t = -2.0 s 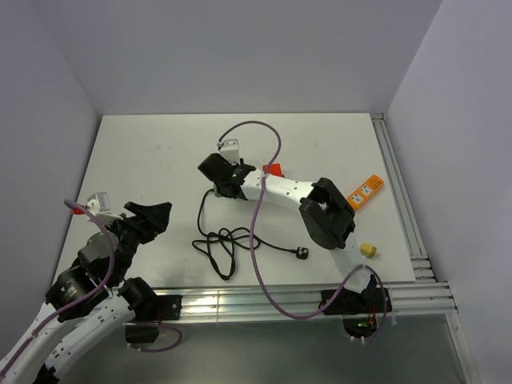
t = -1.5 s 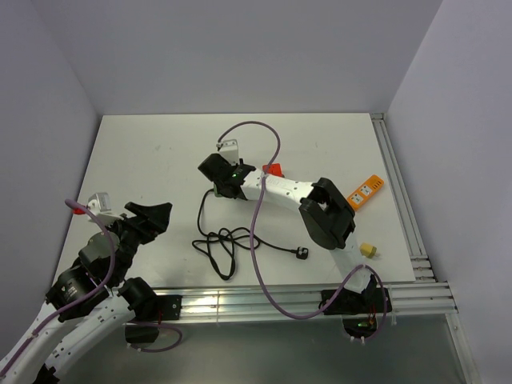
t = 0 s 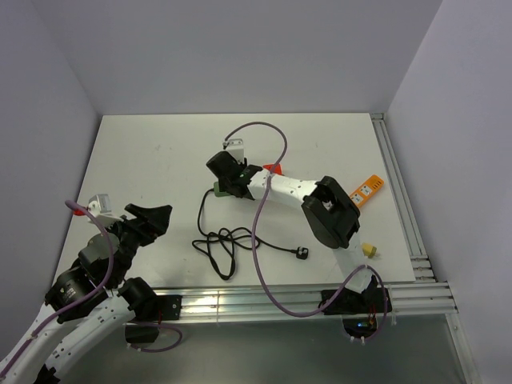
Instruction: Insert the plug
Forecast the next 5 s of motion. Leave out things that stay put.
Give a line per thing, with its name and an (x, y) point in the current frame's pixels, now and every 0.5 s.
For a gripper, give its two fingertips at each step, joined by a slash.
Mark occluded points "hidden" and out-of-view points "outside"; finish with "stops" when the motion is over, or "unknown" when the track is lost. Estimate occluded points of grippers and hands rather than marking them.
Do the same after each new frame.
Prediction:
robot's right gripper: (229, 187)/(241, 186) (229, 187)/(241, 186) (228, 185)/(240, 184) (228, 183)/(241, 181) (229, 173)/(241, 171) (228, 177)/(241, 176) (227, 182)/(240, 180) (227, 180)/(240, 179) (228, 188)/(241, 186) stops

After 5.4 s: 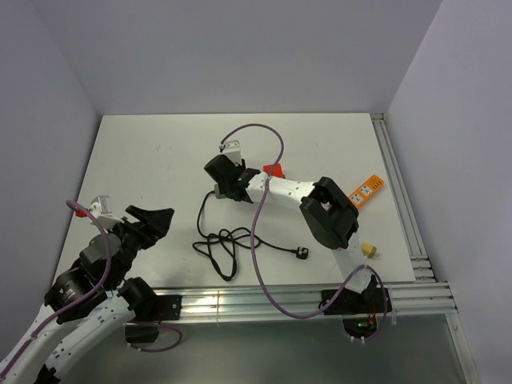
yellow plug adapter: (368, 250) (368, 250) (368, 250) (368, 250) hidden (368, 250) (368, 250) (367, 250) (367, 250) (347, 235) (317, 212)
robot's left gripper: (156, 218)/(171, 209) (156, 218)/(171, 209) (156, 219)/(172, 209) (156, 219)/(172, 209) (166, 216)/(182, 207) (184, 216)/(201, 210) (195, 221)/(213, 216) (193, 221)/(212, 216) (193, 221)/(212, 216) (192, 222)/(210, 217) (200, 217)/(215, 214)
robot's right gripper: (227, 185)/(240, 183) (224, 187)/(241, 184) (223, 187)/(241, 183) (224, 182)/(244, 178) (249, 171)/(271, 170) (338, 187)/(364, 202) (364, 229)/(382, 252) (355, 242)/(371, 262) (357, 241)/(373, 260) (363, 243)/(368, 250) (320, 210)/(327, 215)

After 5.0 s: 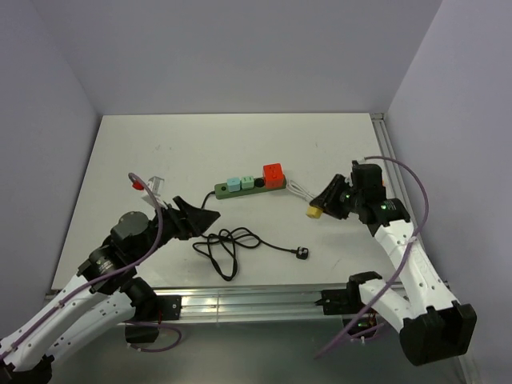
yellow plug adapter: (314, 210) (274, 226) (267, 234) (259, 233) (255, 224) (245, 211) (244, 210) (243, 213) (250, 237) (250, 242) (248, 234)
robot's left gripper: (205, 215)/(219, 213) (246, 223)/(253, 228) (249, 230)/(249, 238) (252, 230)/(252, 236) (254, 229)/(254, 229) (244, 215)/(245, 217) (245, 217)/(246, 219) (243, 216)/(247, 222) (238, 222)/(242, 235) (244, 234)/(246, 242) (243, 232)/(245, 235)
robot's right gripper: (311, 203)/(317, 207) (269, 220)/(271, 216) (259, 233)/(259, 227) (251, 227)/(252, 222) (246, 218)/(248, 214) (254, 223)/(261, 213) (248, 215)/(252, 208) (248, 215)/(249, 213) (253, 239)/(254, 234) (252, 243)/(253, 238) (249, 241)/(252, 229)

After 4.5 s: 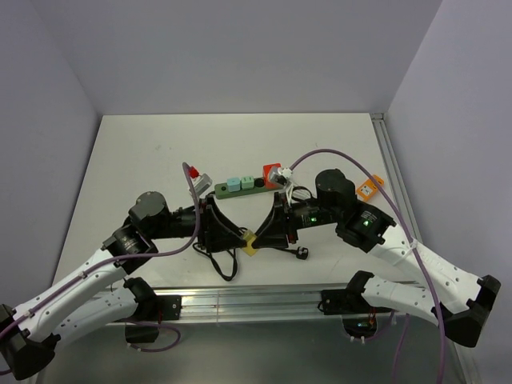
yellow plug adapter: (250, 242) (248, 233) (244, 216) (244, 214) (244, 211) (246, 201) (298, 191) (358, 182) (364, 189) (364, 194) (363, 193)
robot's left gripper: (244, 234)/(246, 242) (242, 230)/(244, 233) (239, 215)/(240, 216) (241, 215)/(242, 215) (240, 211)/(240, 211) (238, 210)/(242, 210) (199, 208)/(214, 207) (204, 215)/(219, 214) (205, 213)/(220, 214) stops
robot's right gripper: (252, 243)/(253, 238) (249, 240)/(253, 228) (257, 235)/(262, 228) (250, 211)/(254, 207) (249, 207)/(251, 204) (249, 198)/(252, 197) (314, 176)/(320, 181) (360, 177)/(365, 183) (368, 185)/(373, 191) stops

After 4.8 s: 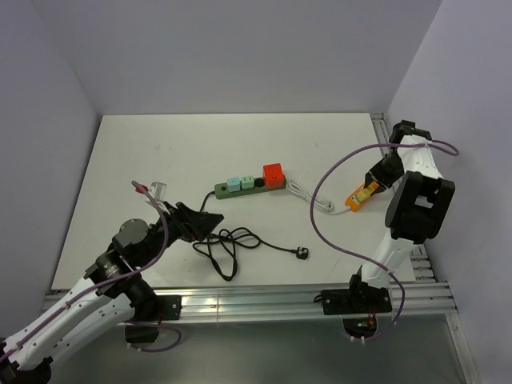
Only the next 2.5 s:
robot's right gripper: (367, 189)/(372, 195) (364, 187)/(369, 192) (361, 185)/(367, 189) (358, 191)/(365, 194) (358, 196)/(364, 201) (358, 194)/(364, 199)

